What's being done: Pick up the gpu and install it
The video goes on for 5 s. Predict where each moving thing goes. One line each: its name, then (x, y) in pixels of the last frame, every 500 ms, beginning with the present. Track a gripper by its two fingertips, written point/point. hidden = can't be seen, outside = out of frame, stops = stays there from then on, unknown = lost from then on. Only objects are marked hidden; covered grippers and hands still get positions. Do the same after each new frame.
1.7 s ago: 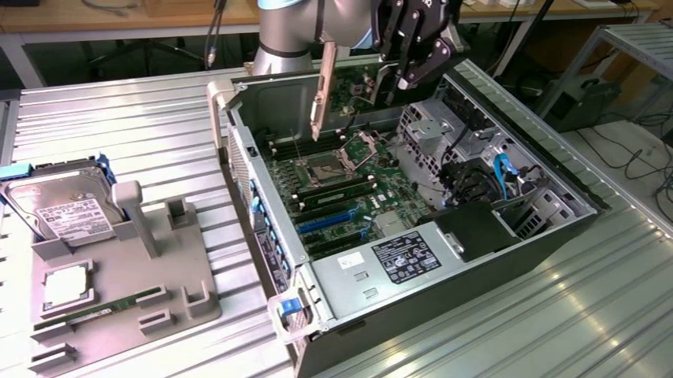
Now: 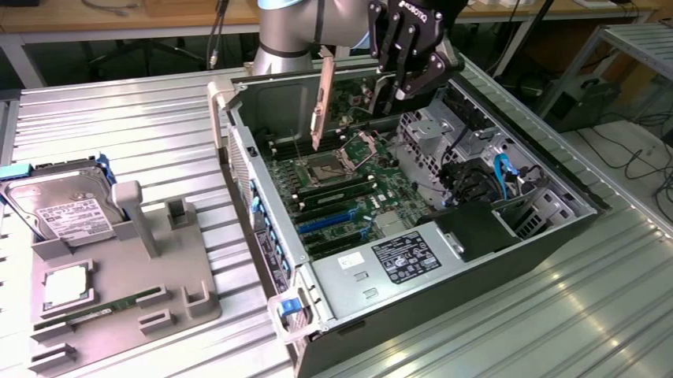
graphics card with metal bracket: (373, 96) (373, 98) (373, 99) (372, 101) (372, 102) (371, 103) (371, 104) (371, 106) stops

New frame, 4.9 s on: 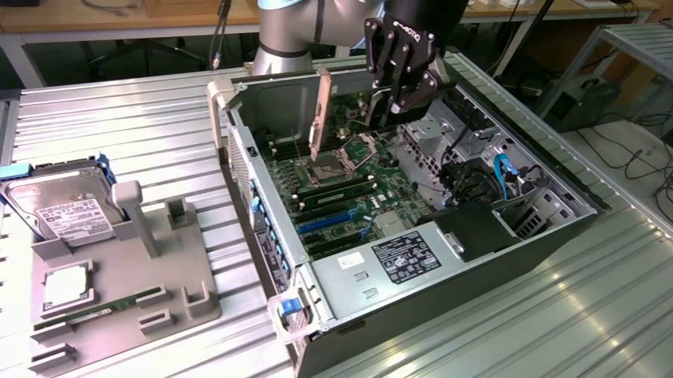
graphics card with metal bracket: (370, 109) (368, 114) (366, 120) (362, 137) (358, 154) (356, 161) (356, 161) (356, 161) (356, 161) (354, 163) (352, 165)
gripper: (379, 113)/(387, 123) (379, 115)/(386, 124) (376, 123)/(384, 132) (369, 146)/(376, 155) (366, 158)/(372, 167) (364, 163)/(370, 172) stops

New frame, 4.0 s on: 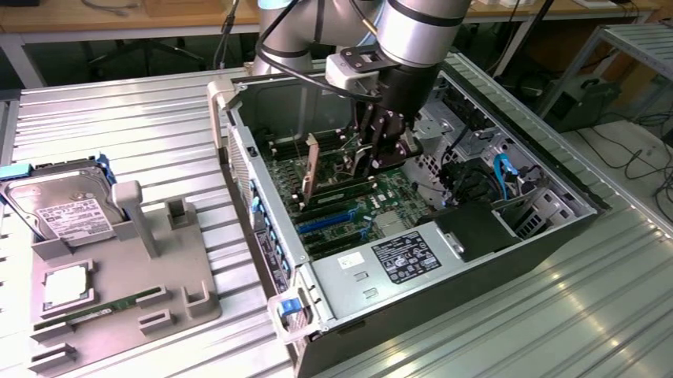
graphics card with metal bracket: (356, 161) (354, 163) (352, 165) (349, 167) (346, 171) (344, 174) (341, 177) (337, 179) (333, 184) stops
gripper: (363, 164)/(370, 173) (363, 164)/(370, 173) (362, 166)/(368, 175) (359, 170)/(365, 179) (356, 174)/(362, 183) (354, 177)/(360, 186) (351, 180)/(356, 189) (346, 182)/(351, 191) (343, 188)/(348, 198) stops

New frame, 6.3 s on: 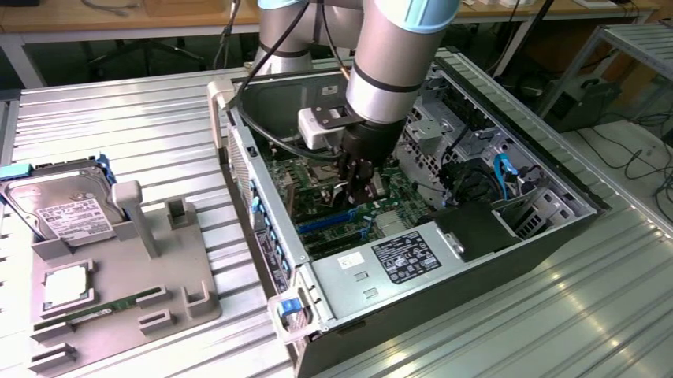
graphics card with metal bracket: (333, 193) (332, 195) (332, 197) (331, 198) (329, 201) (327, 203) stops
gripper: (343, 196)/(348, 205) (343, 197)/(348, 206) (340, 198)/(345, 208) (340, 201)/(345, 210) (337, 203)/(342, 213) (334, 206)/(339, 215) (332, 207)/(336, 217) stops

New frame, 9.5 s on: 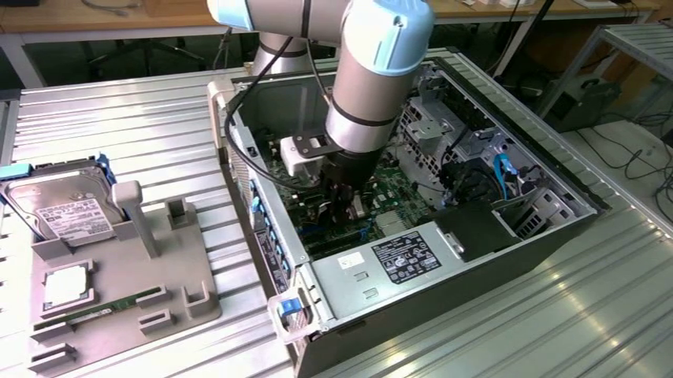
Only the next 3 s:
gripper: (327, 215)/(332, 225) (327, 211)/(333, 225) (330, 203)/(336, 216) (332, 193)/(339, 206) (334, 186)/(341, 200) (336, 189)/(340, 197) (338, 193)/(338, 193)

